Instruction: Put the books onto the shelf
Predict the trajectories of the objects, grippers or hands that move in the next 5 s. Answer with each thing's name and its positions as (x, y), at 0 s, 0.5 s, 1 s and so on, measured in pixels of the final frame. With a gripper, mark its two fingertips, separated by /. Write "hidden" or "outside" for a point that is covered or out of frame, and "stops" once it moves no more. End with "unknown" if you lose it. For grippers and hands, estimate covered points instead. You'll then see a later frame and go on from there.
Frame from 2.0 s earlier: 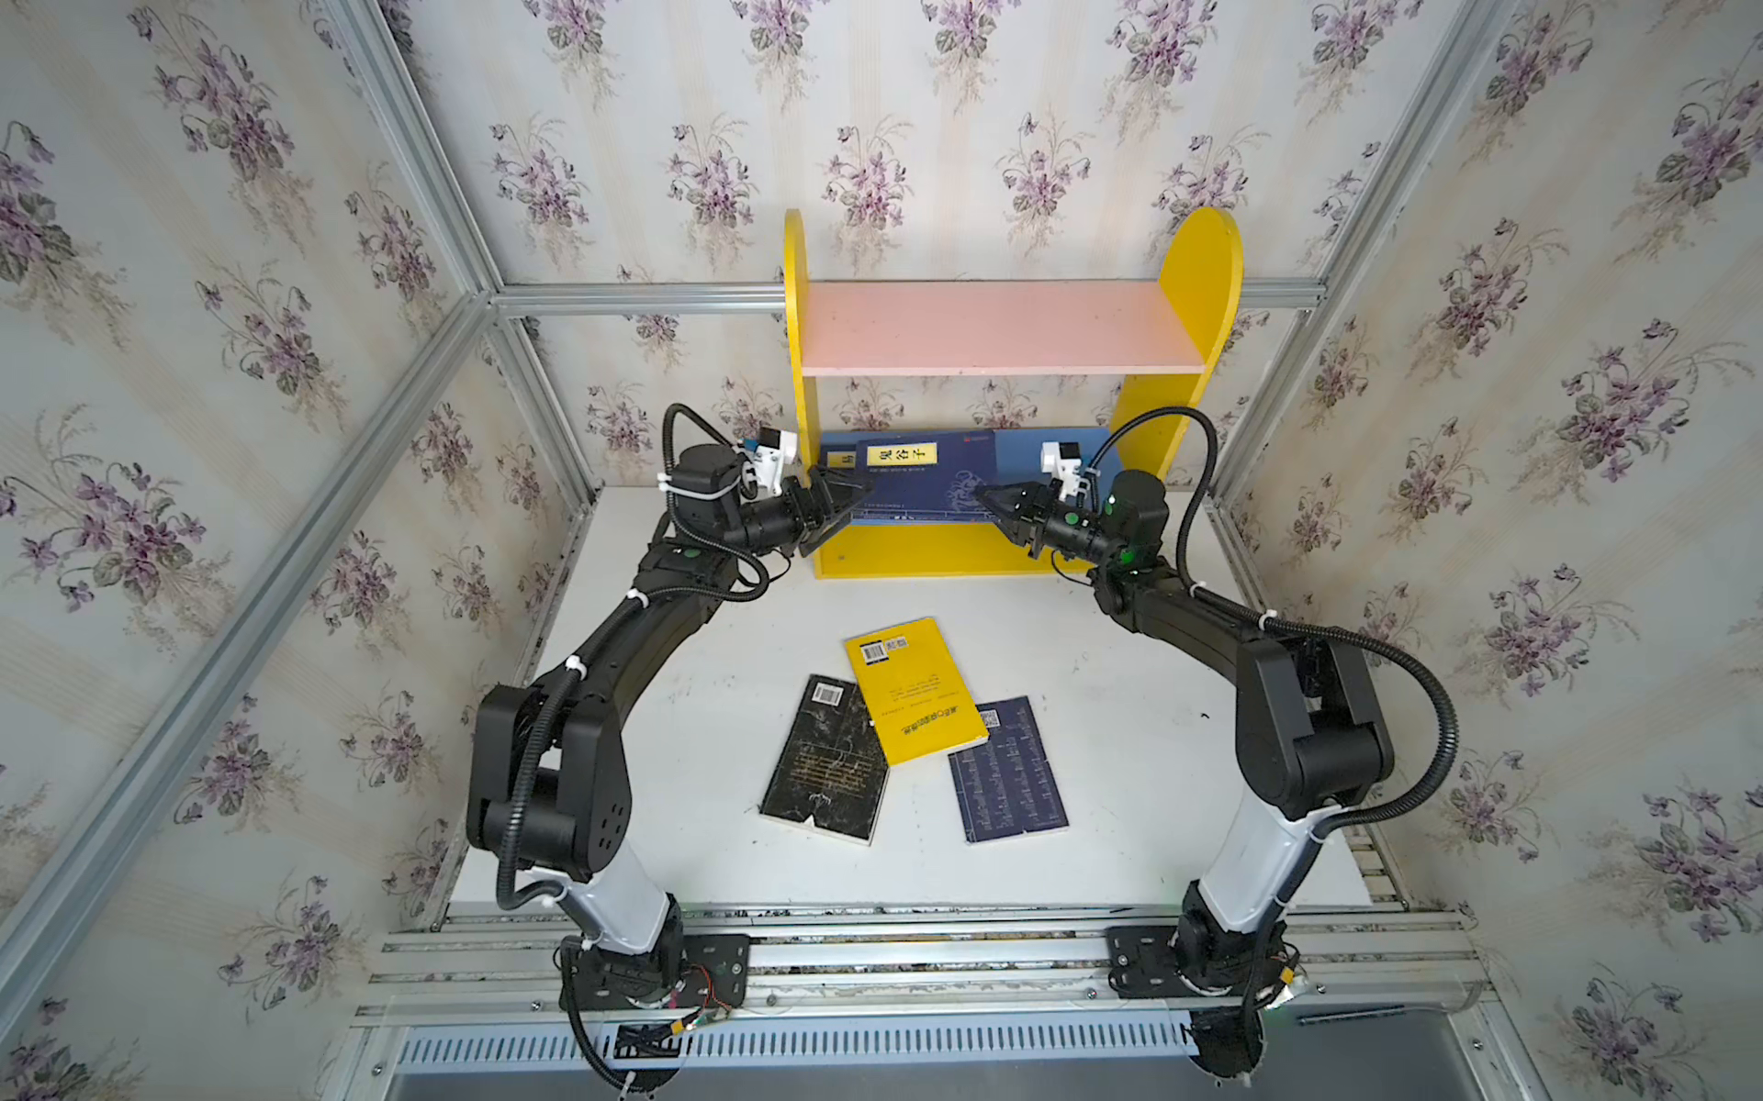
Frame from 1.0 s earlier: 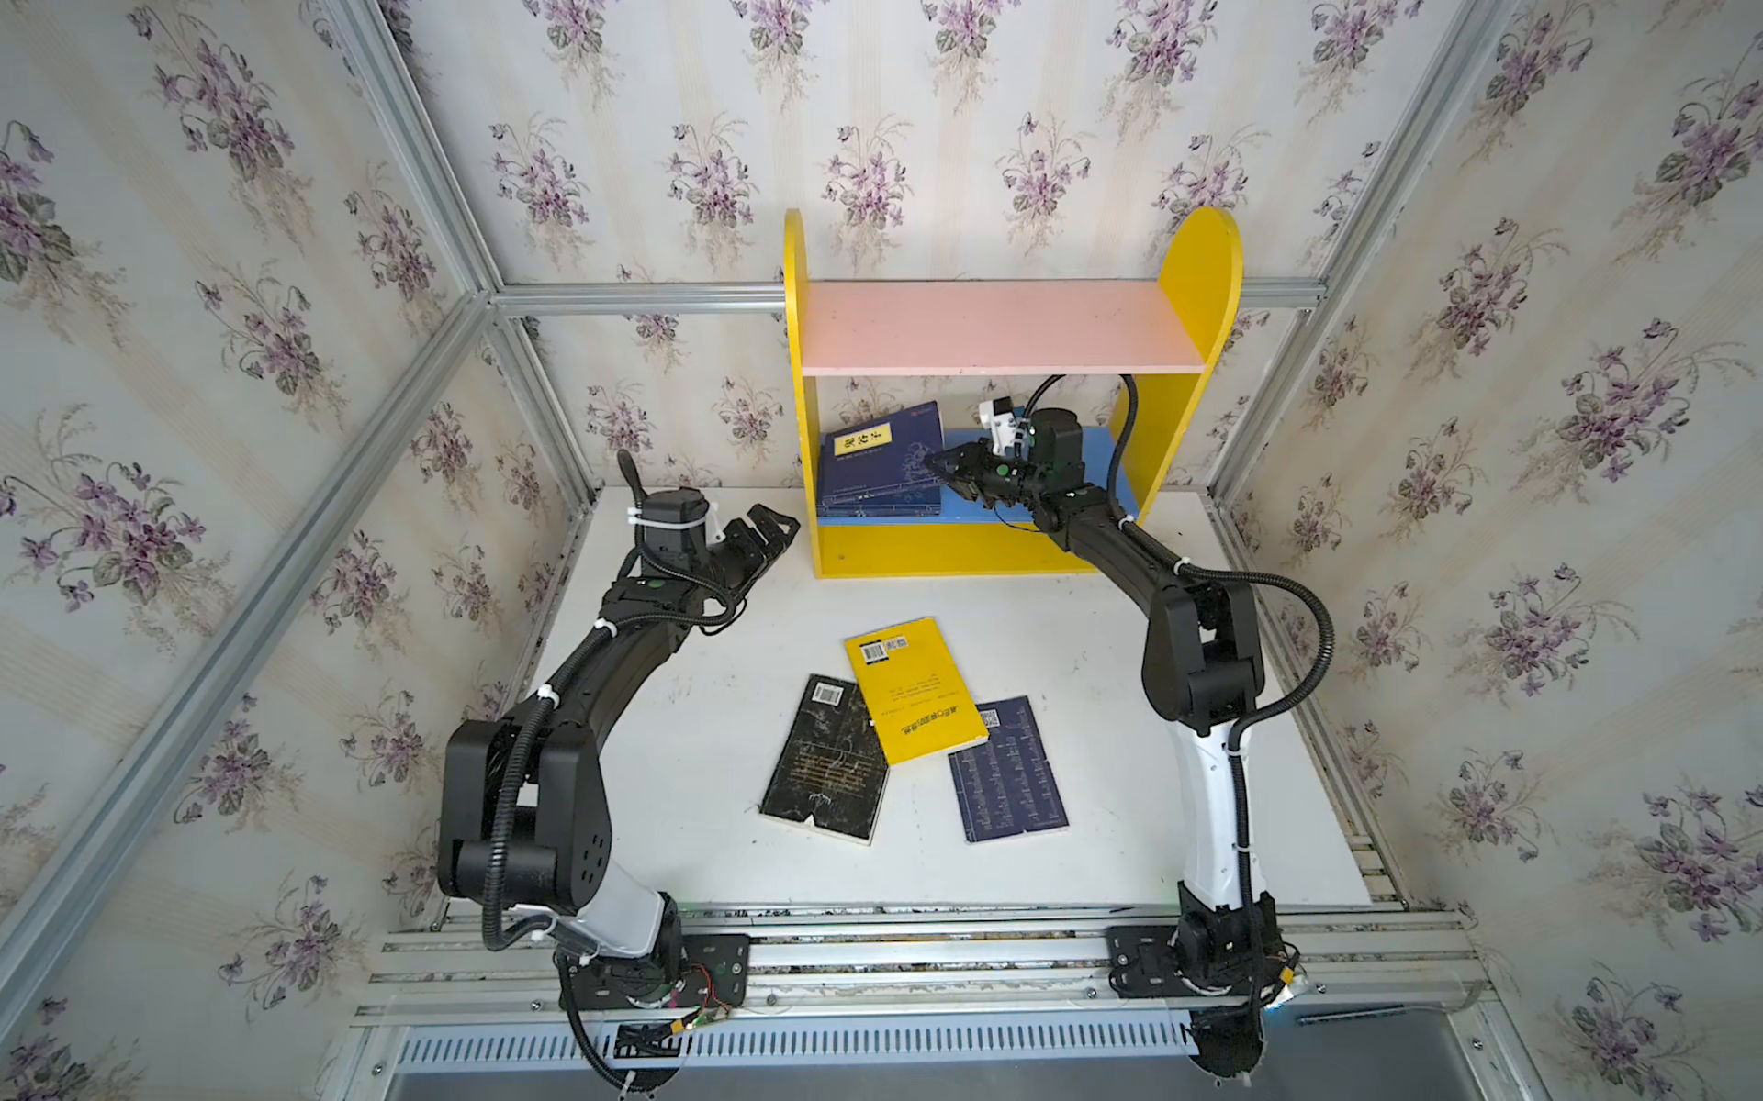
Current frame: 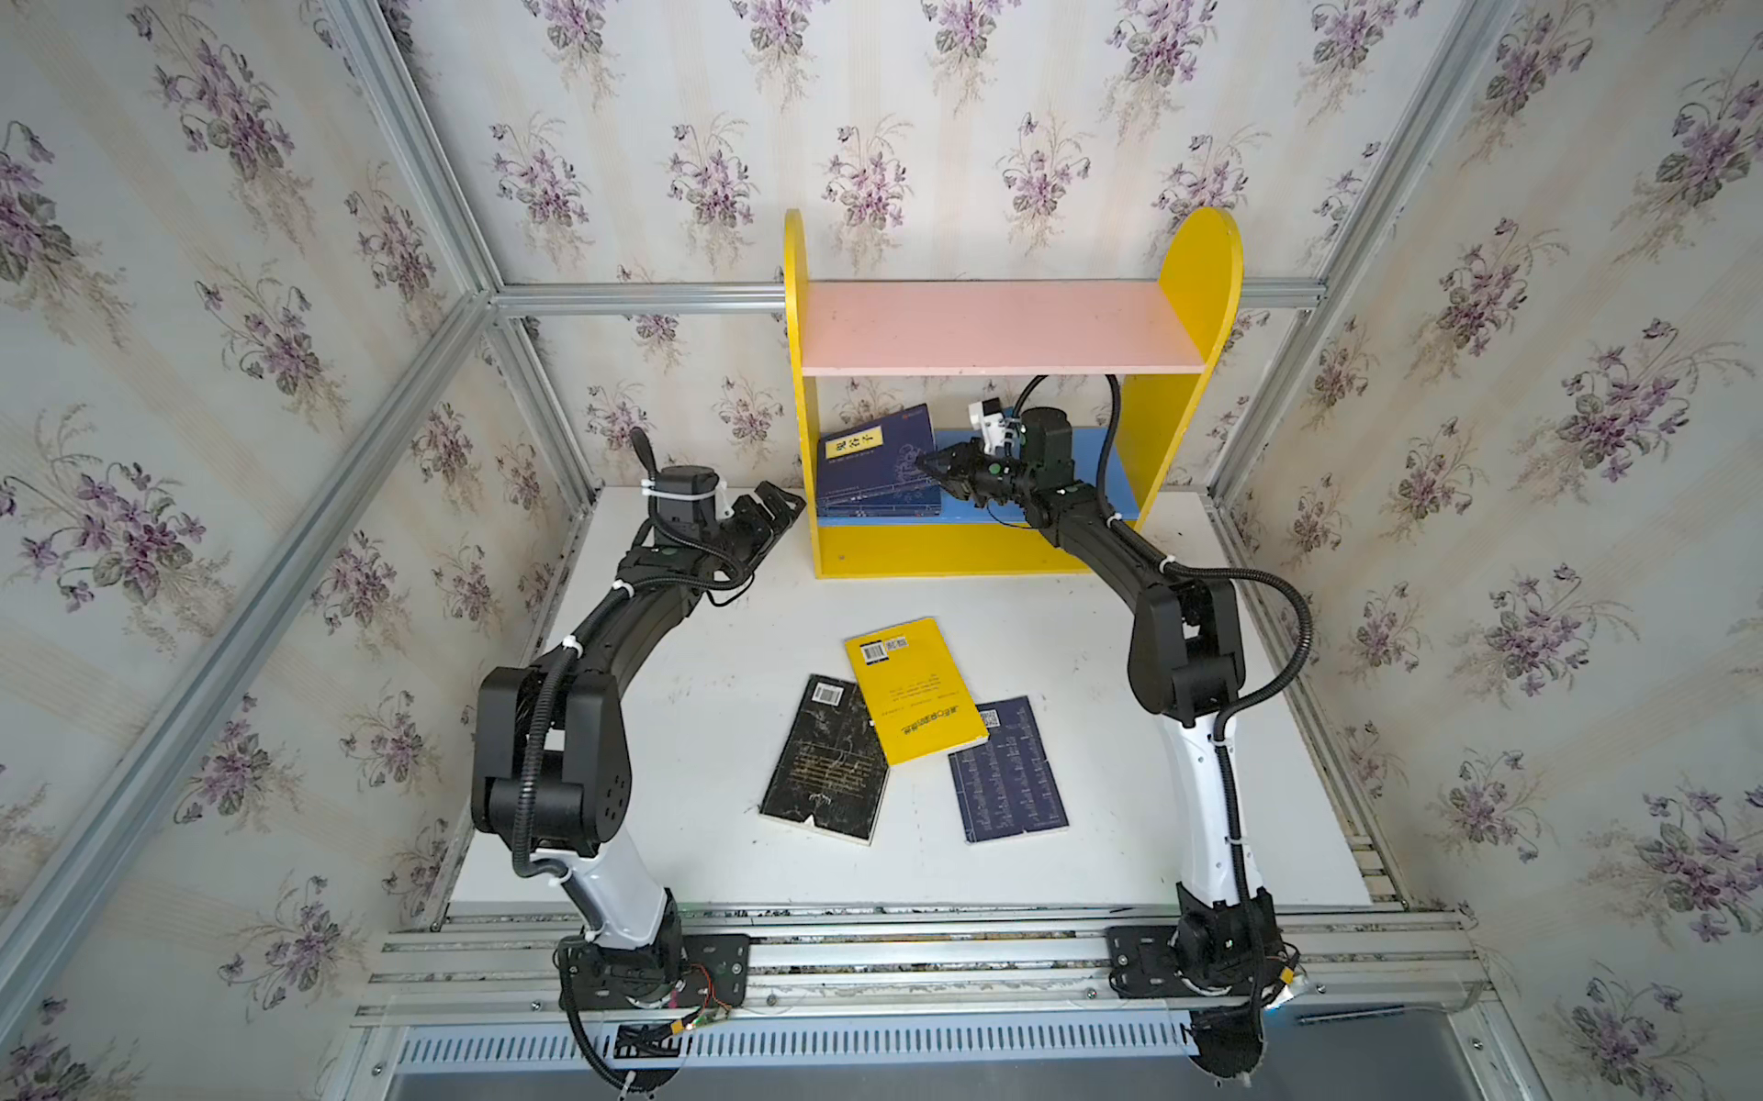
robot's left gripper: (769, 546)/(804, 502) (782, 529)/(813, 484) (808, 525)/(839, 480) (807, 522)/(837, 476) (808, 521)/(838, 475) (808, 528)/(838, 482) (809, 549)/(837, 502) (809, 551)/(837, 504) (809, 551)/(836, 503) (797, 520)/(829, 475) (809, 592)/(847, 555)
robot's right gripper: (915, 462)/(917, 465) (916, 467)/(918, 471) (917, 472)/(919, 475) (918, 460)/(920, 463) (917, 464)/(919, 468) (917, 470)/(919, 473) (917, 474)/(919, 478) (928, 471)/(935, 482) (934, 470)/(940, 477) (950, 460)/(964, 472) (961, 556)/(986, 569)

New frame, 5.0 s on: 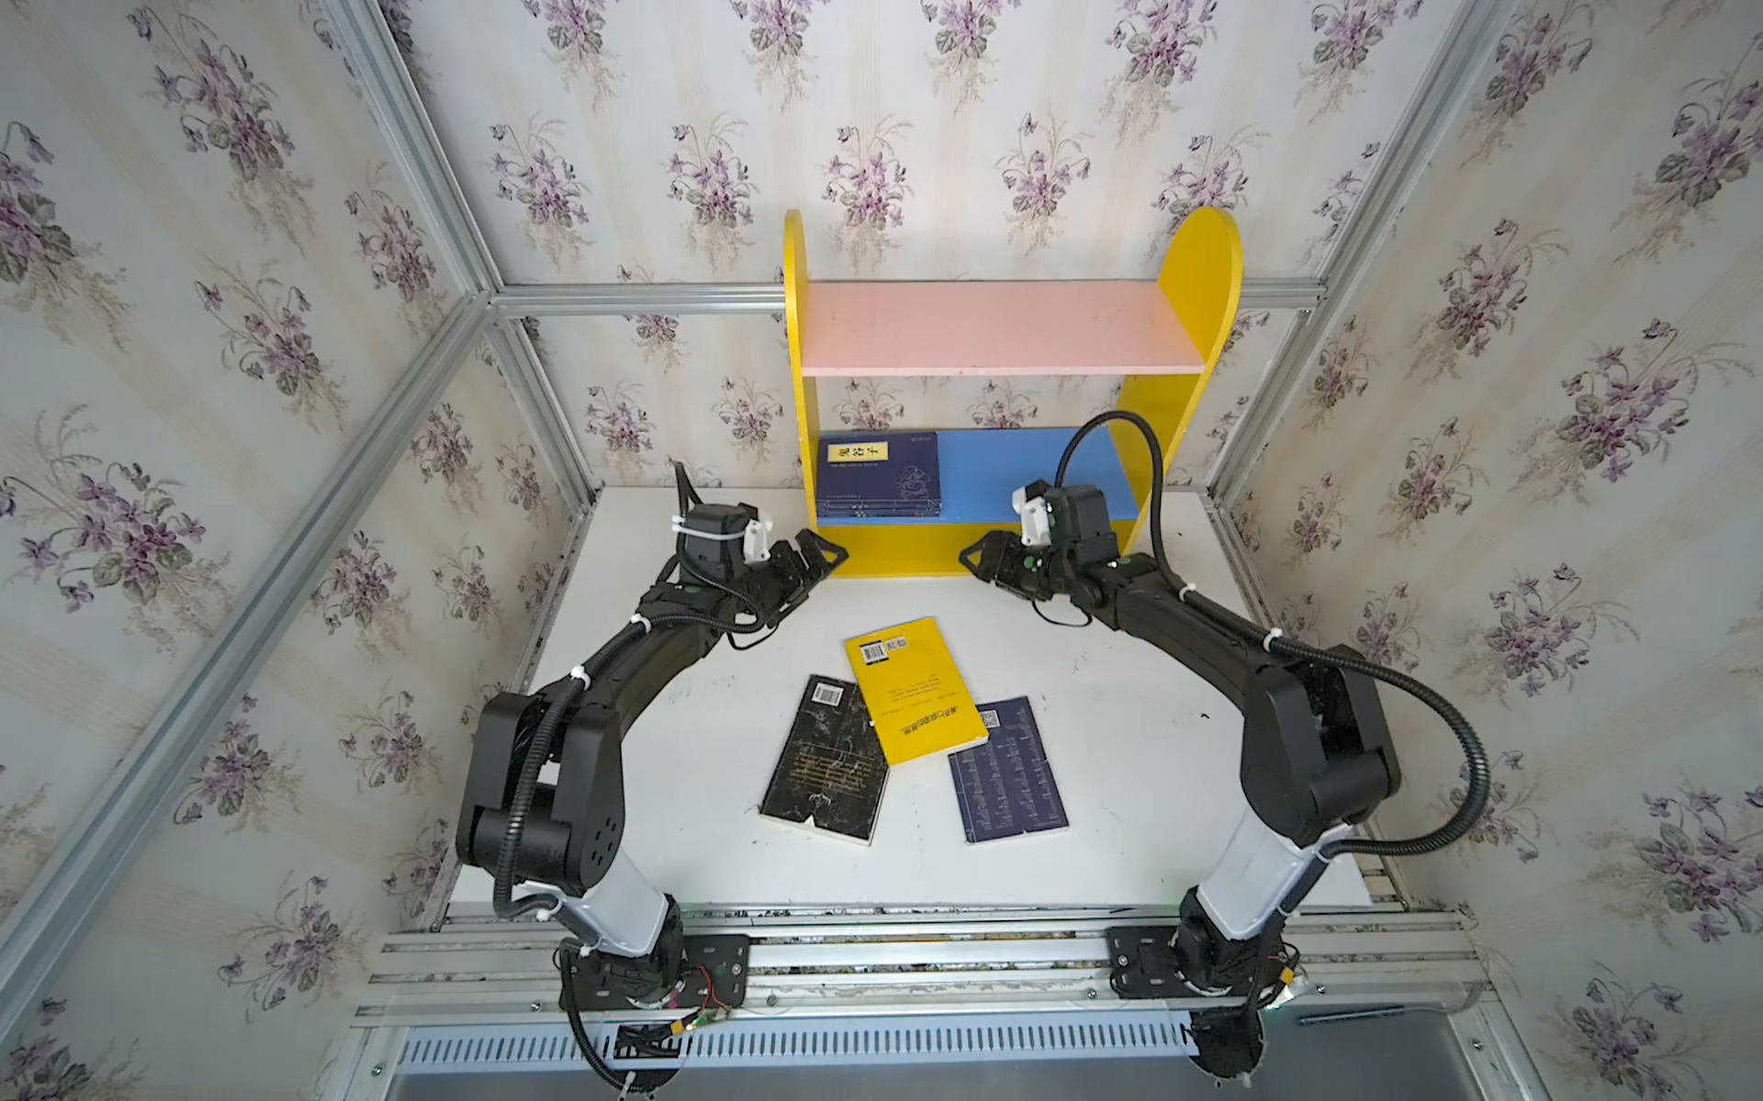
navy book with long yellow label: (1005, 768) (1005, 768) (1005, 770) (1003, 776) (1003, 776) (1003, 776) (1003, 776) (997, 762) (990, 743) (982, 725) (977, 715)
yellow book: (915, 688) (915, 688) (915, 688) (868, 665) (820, 663) stops
robot's left gripper: (809, 592)/(847, 555) (837, 672)/(881, 643) (855, 702)/(900, 674) (840, 664)/(882, 634) (759, 649)/(798, 611) (830, 702)/(881, 679) (899, 769)/(959, 755) (941, 769)/(994, 747) (967, 720)/(1001, 696) (965, 704)/(987, 690) (963, 701)/(971, 698)
robot's right gripper: (961, 556)/(986, 569) (961, 652)/(993, 665) (942, 691)/(974, 703) (873, 685)/(902, 693) (891, 645)/(921, 653) (977, 718)/(1014, 723) (1030, 756)/(1066, 766) (1023, 765)/(1036, 769) (1003, 752)/(1014, 757) (993, 734)/(1008, 741) (1004, 680)/(1030, 698)

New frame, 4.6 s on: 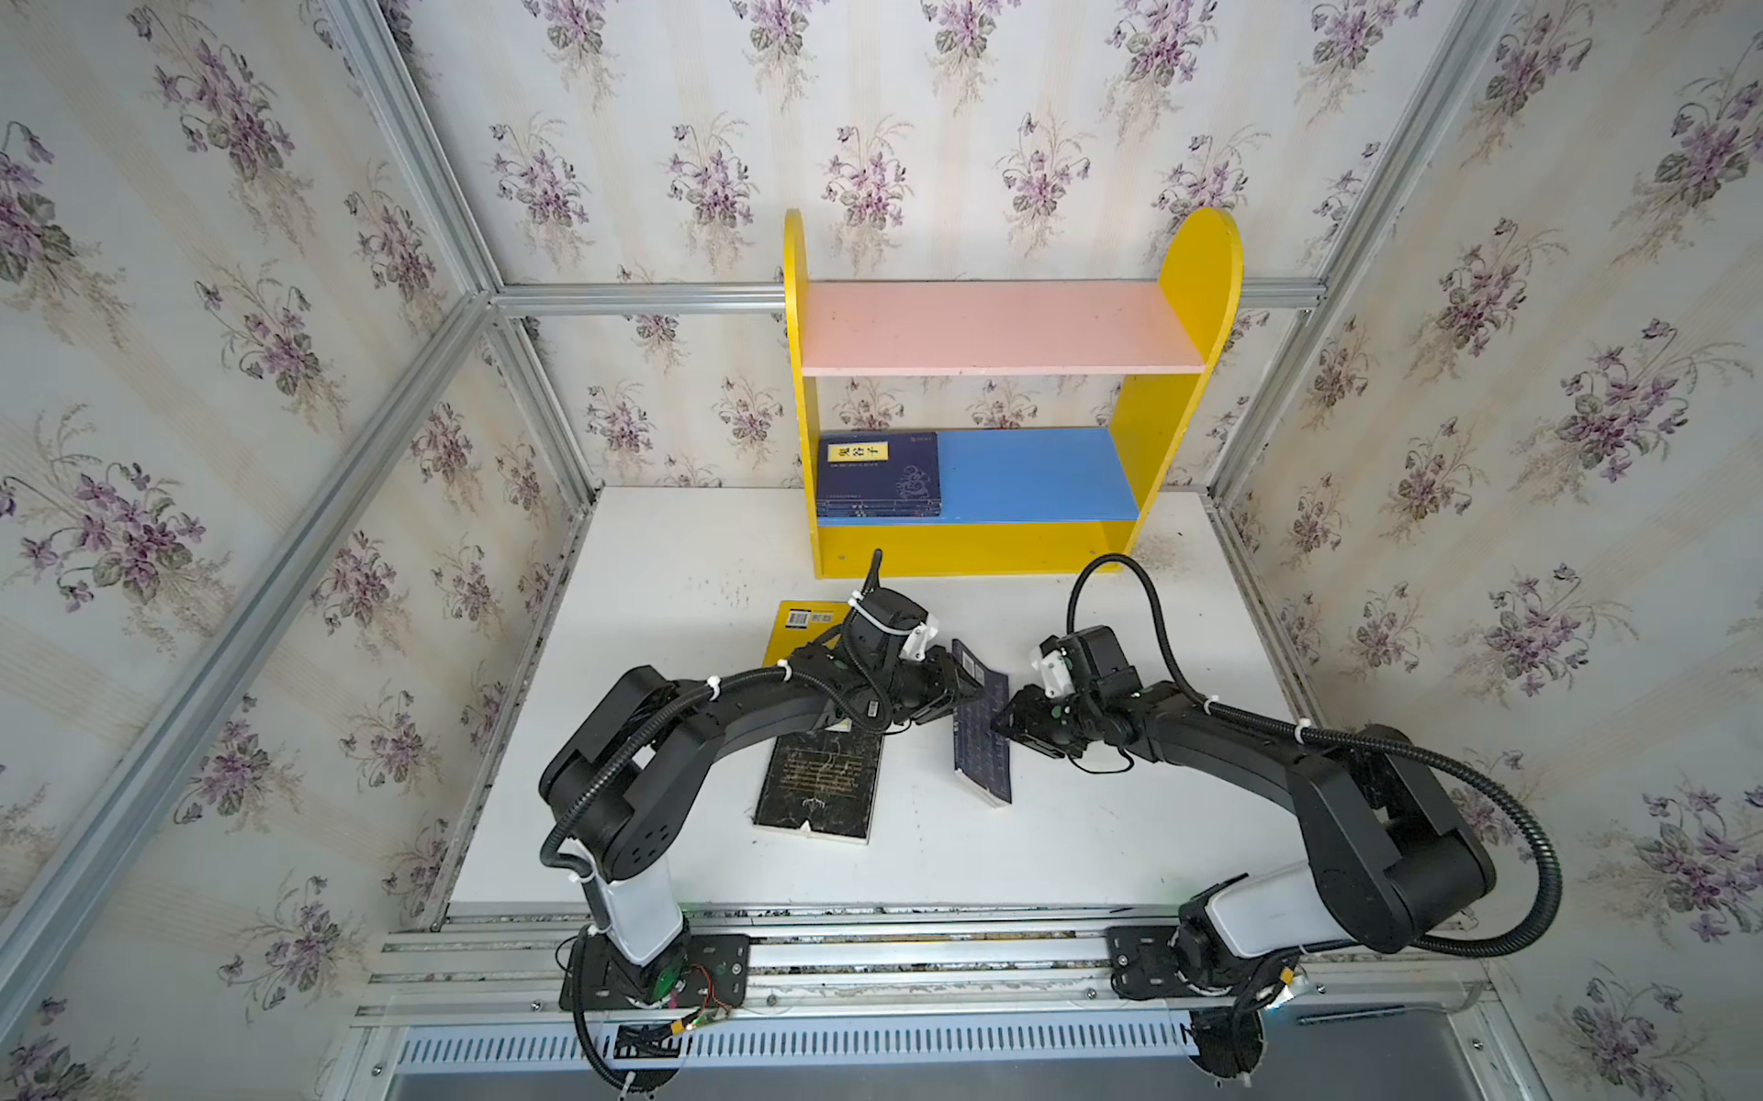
navy book with long yellow label: (981, 721) (977, 713) (972, 705) (964, 680) (956, 669) (970, 669) (972, 640) (979, 610) (971, 572) (962, 542) (956, 540)
robot's left gripper: (967, 704)/(985, 693) (959, 700)/(966, 698) (958, 689)/(964, 688) (949, 666)/(955, 667) (949, 671)/(956, 676) (974, 680)/(979, 687) (968, 651)/(991, 680) (886, 628)/(954, 654) (894, 663)/(938, 640) (905, 613)/(924, 585) (919, 560)/(923, 551)
robot's right gripper: (991, 726)/(1009, 735) (1015, 666)/(1040, 688) (1014, 665)/(1038, 694) (1013, 617)/(1035, 656) (1007, 604)/(1020, 651) (991, 619)/(1002, 656) (992, 628)/(995, 635) (1013, 589)/(1015, 594) (1015, 562)/(1015, 566) (1016, 539)/(1014, 542) (1005, 536)/(1004, 540)

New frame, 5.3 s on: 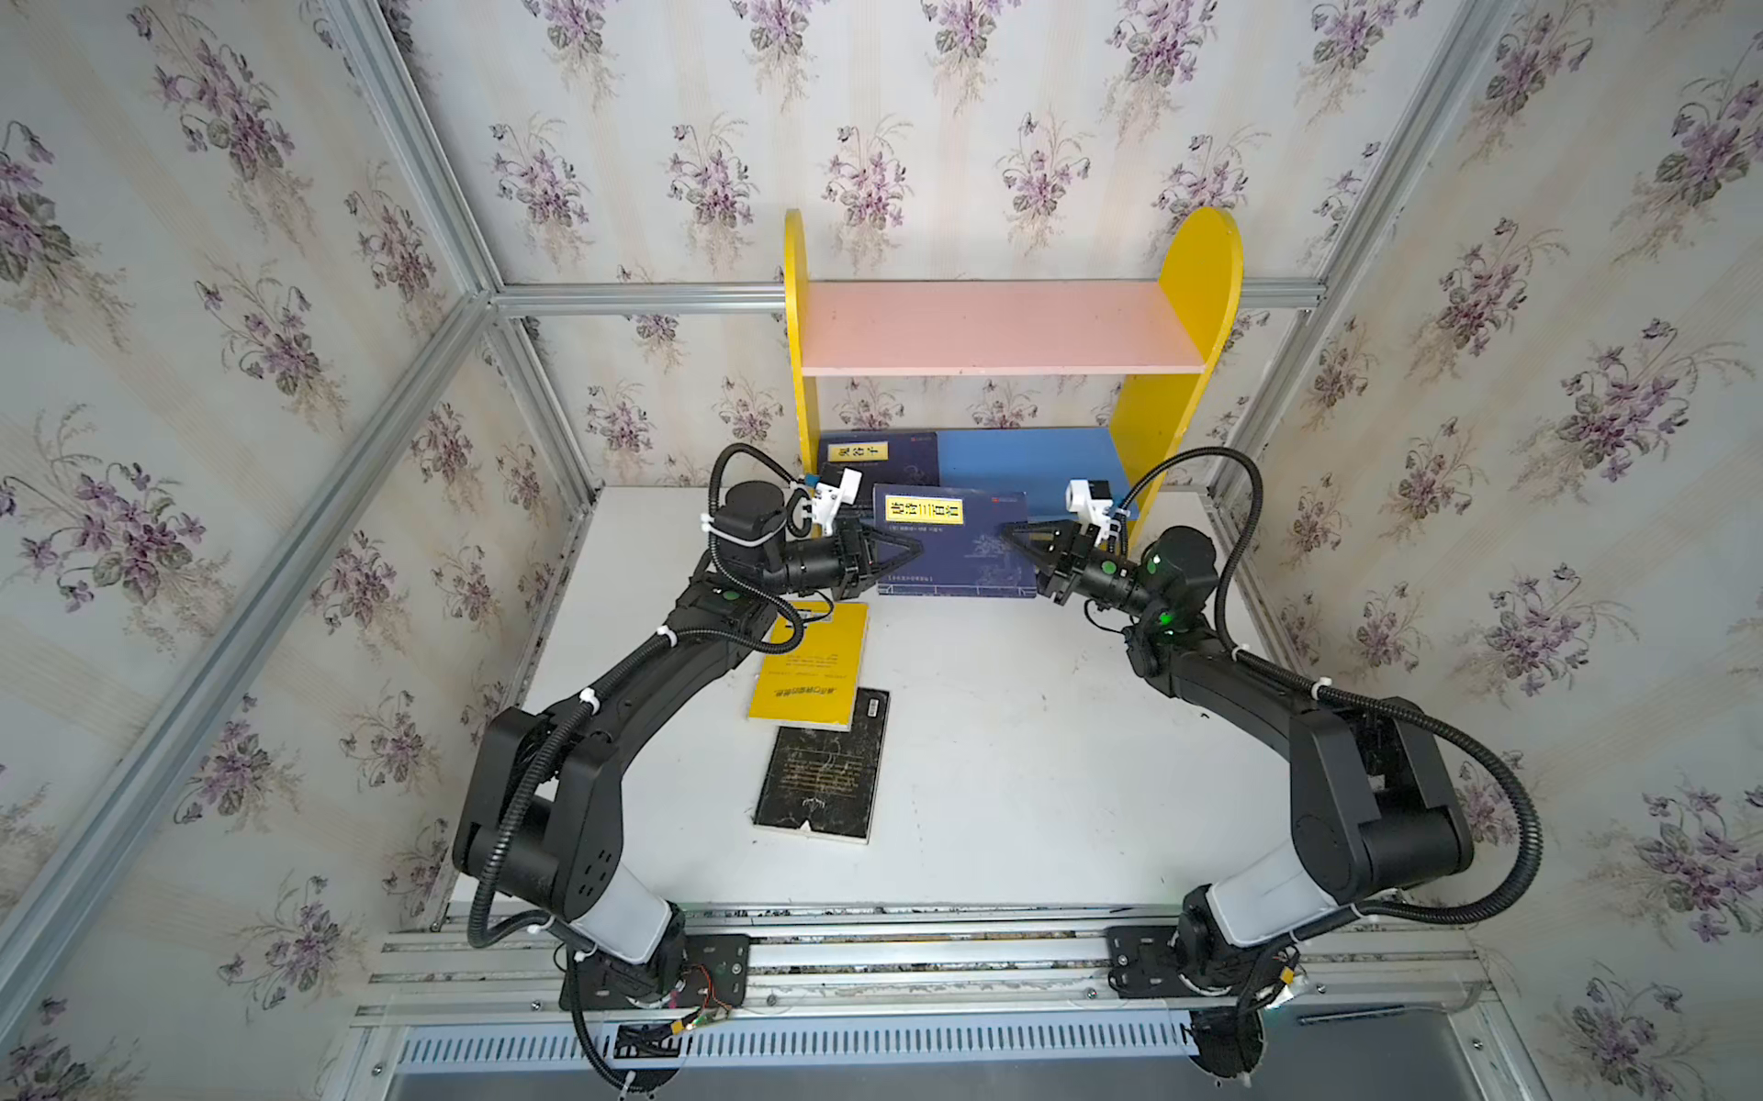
navy book with long yellow label: (956, 542) (946, 539) (939, 535) (937, 527) (933, 507) (910, 477) (891, 446) (886, 449) stops
robot's left gripper: (918, 551)/(920, 548) (910, 544)/(913, 541) (903, 553)/(915, 540) (902, 555)/(906, 551) (857, 531)/(872, 513) (791, 543)/(817, 508) (772, 558)/(804, 521) (768, 557)/(802, 520) (770, 555)/(804, 516) (775, 546)/(809, 507) (780, 538)/(814, 499)
robot's right gripper: (1001, 531)/(997, 545) (992, 569)/(994, 584) (991, 565)/(991, 569) (990, 556)/(989, 559) (986, 545)/(986, 548) (954, 500)/(955, 504) (937, 460)/(938, 464) (928, 474)/(930, 478) (926, 461)/(927, 465) stops

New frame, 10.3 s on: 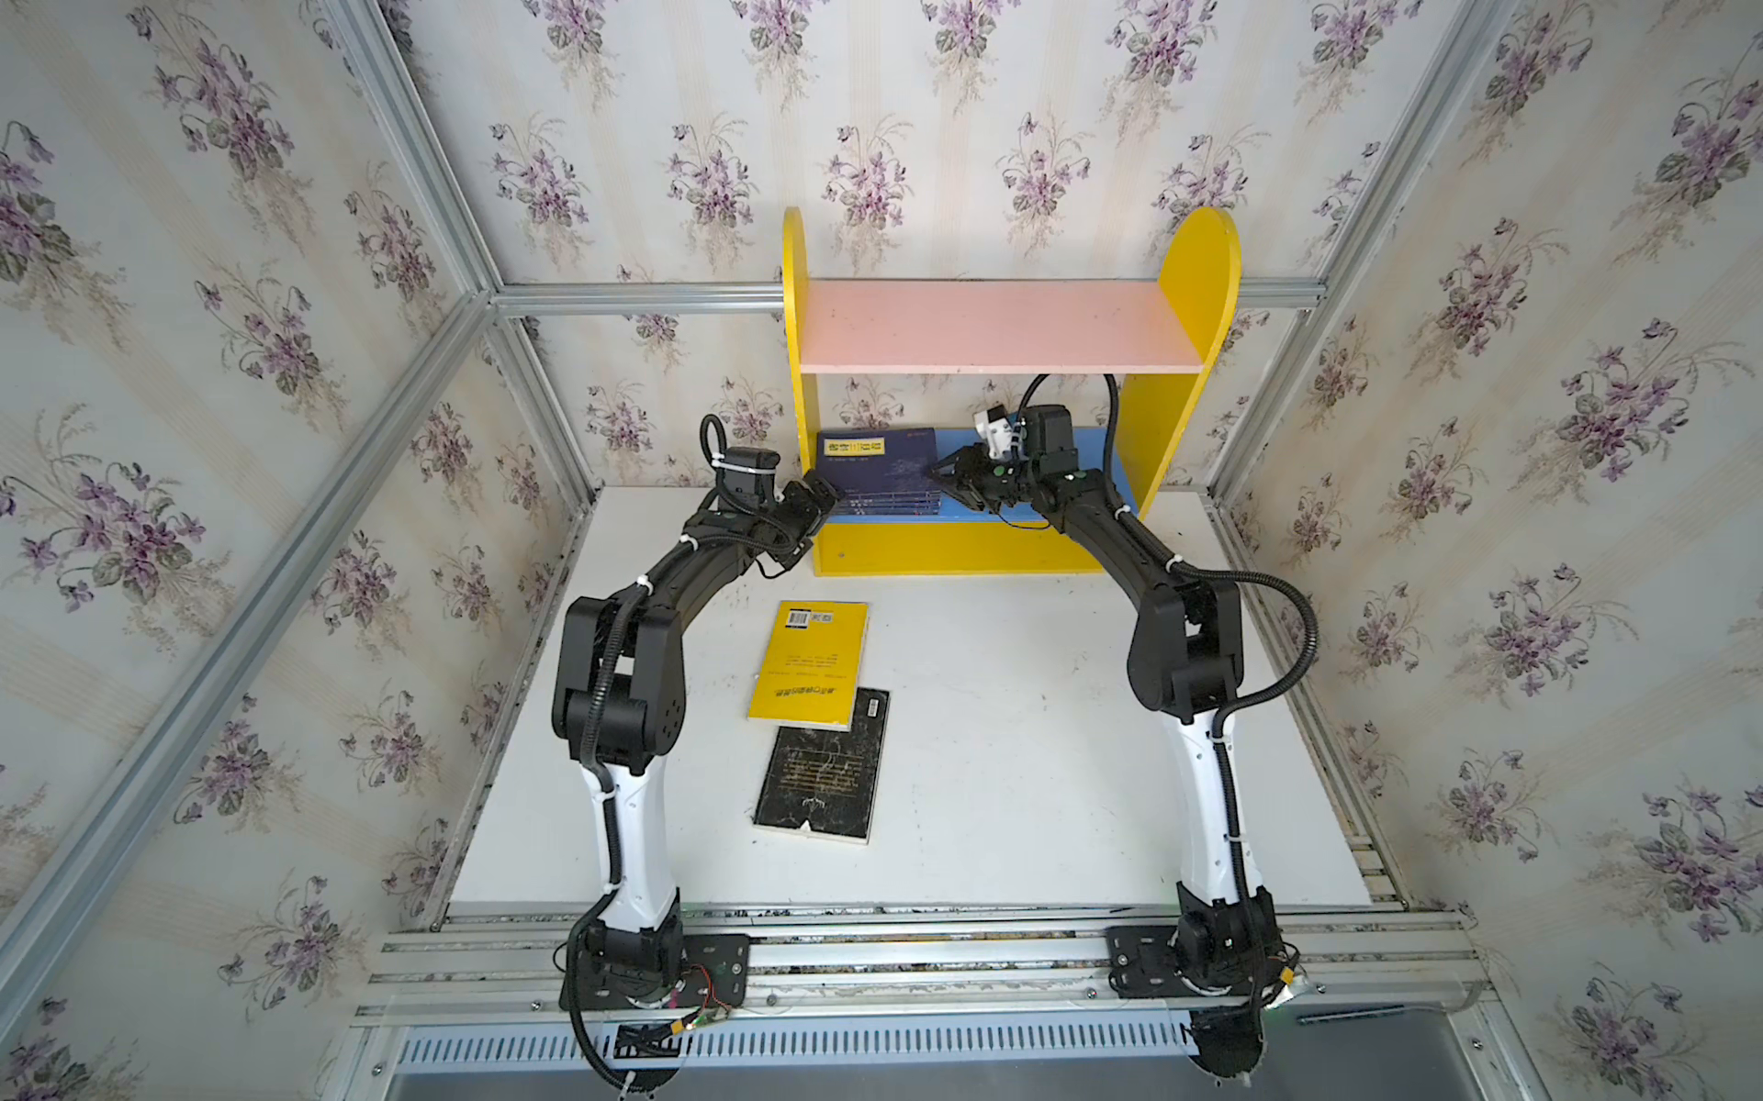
yellow book: (810, 663) (810, 663) (810, 663) (810, 663) (810, 663) (810, 663) (810, 663) (815, 659) (843, 640) (855, 634) (859, 628)
robot's left gripper: (807, 540)/(840, 494) (805, 539)/(838, 493) (799, 538)/(833, 491) (789, 510)/(825, 463) (774, 538)/(820, 502) (763, 614)/(813, 582) (756, 673)/(805, 638) (768, 679)/(814, 644) (801, 651)/(833, 626) (824, 639)/(839, 624) (840, 645)/(846, 639)
robot's right gripper: (927, 471)/(937, 481) (935, 478)/(942, 484) (934, 479)/(939, 483) (928, 469)/(944, 481) (937, 482)/(965, 496) (948, 556)/(983, 574) (911, 594)/(951, 615) (864, 630)/(898, 650) (847, 628)/(868, 646) (851, 633)/(868, 649) (859, 627)/(885, 648)

